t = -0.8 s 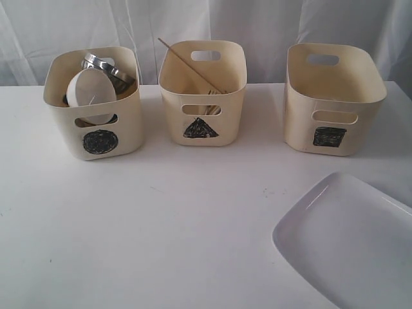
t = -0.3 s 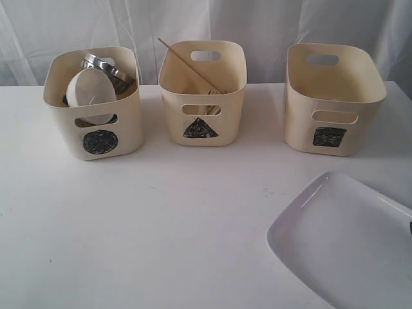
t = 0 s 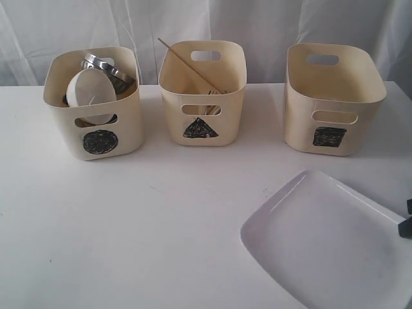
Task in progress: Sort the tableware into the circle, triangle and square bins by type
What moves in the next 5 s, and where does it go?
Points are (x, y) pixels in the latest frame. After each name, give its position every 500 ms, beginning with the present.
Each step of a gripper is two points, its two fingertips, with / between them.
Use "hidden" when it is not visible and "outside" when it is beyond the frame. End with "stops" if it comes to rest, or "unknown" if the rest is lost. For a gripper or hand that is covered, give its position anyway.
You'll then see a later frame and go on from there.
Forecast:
white square plate: (335, 245) (297, 213) (261, 234) (265, 147) (269, 60) (311, 22) (354, 10) (362, 52) (356, 72) (355, 76) (355, 76)
robot's right gripper: (401, 234)/outside (370, 199)/(372, 200) (335, 203)/(336, 204) (327, 174)/(328, 176) (342, 87)/(343, 90) (398, 16)/(399, 19) outside outside (404, 43)/outside outside outside

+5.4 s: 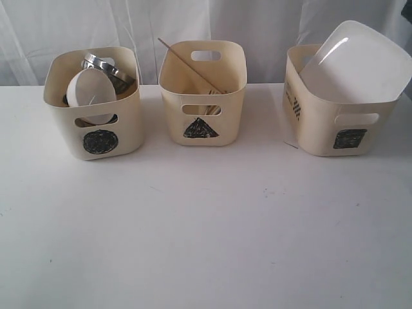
robot's right gripper: (408, 5)/(409, 5) outside (406, 51)/(406, 51) outside outside outside outside stops

